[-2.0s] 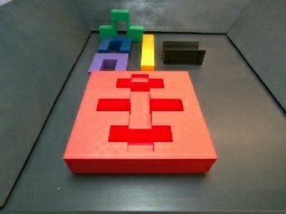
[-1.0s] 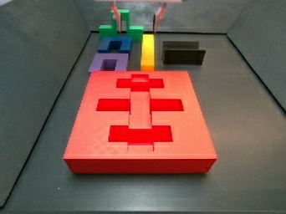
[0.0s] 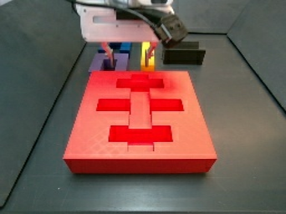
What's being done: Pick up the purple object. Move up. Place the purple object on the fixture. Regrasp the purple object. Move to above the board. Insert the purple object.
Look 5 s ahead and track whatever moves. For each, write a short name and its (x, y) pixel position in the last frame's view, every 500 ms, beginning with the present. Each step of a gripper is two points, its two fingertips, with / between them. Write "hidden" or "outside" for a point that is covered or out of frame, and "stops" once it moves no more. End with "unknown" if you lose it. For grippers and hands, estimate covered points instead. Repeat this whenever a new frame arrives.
purple U-shaped block: (109, 66) (109, 66) (109, 66) (109, 66) (108, 66) (108, 65) (107, 64) (110, 61) (119, 50) (129, 38) (141, 33)
gripper: (145, 66)/(114, 66) (141, 69)/(111, 68) (141, 73)/(111, 72) (138, 75)/(108, 74) (130, 76)/(111, 75) (127, 76)/(113, 75) (127, 74)/(113, 73) (127, 73)/(114, 72) (127, 57)/(113, 56) (145, 43)/(131, 43) (162, 36)/(147, 37)

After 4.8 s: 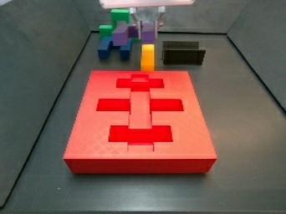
purple U-shaped block: (135, 34) (151, 32) (165, 27) (176, 23) (180, 24) (181, 27) (185, 33) (187, 39) (188, 42) (186, 43) (186, 44)
gripper: (157, 37)/(142, 38) (173, 32)/(157, 33) (188, 27)/(172, 29) (199, 17)/(184, 19) (201, 21)/(187, 22) (201, 27)/(187, 27) (205, 31)/(191, 31) (208, 35)/(194, 36) (207, 39)/(194, 40) (206, 40)/(193, 41) (215, 39)/(186, 40)

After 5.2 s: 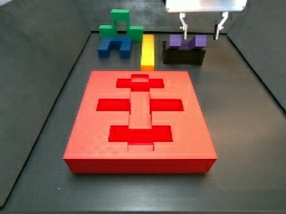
gripper: (215, 39)/(186, 39) (215, 40)/(186, 40) (217, 40)/(188, 39) (220, 39)/(190, 38) (218, 39)/(188, 38) (216, 39)/(187, 38) (214, 43)/(186, 43) (213, 44)/(185, 44) (204, 44)/(191, 44) stops

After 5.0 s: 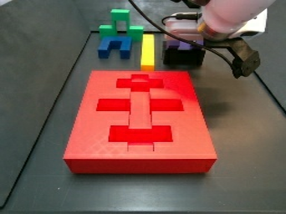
purple U-shaped block: (185, 43) (193, 13) hidden hidden hidden hidden (126, 1) (135, 21) (138, 70) (140, 104) (143, 112)
gripper: (204, 44)/(191, 44) (213, 14)/(198, 14) outside outside outside outside outside outside (185, 58)/(153, 59) (181, 101)/(153, 101) (182, 103)/(155, 103)

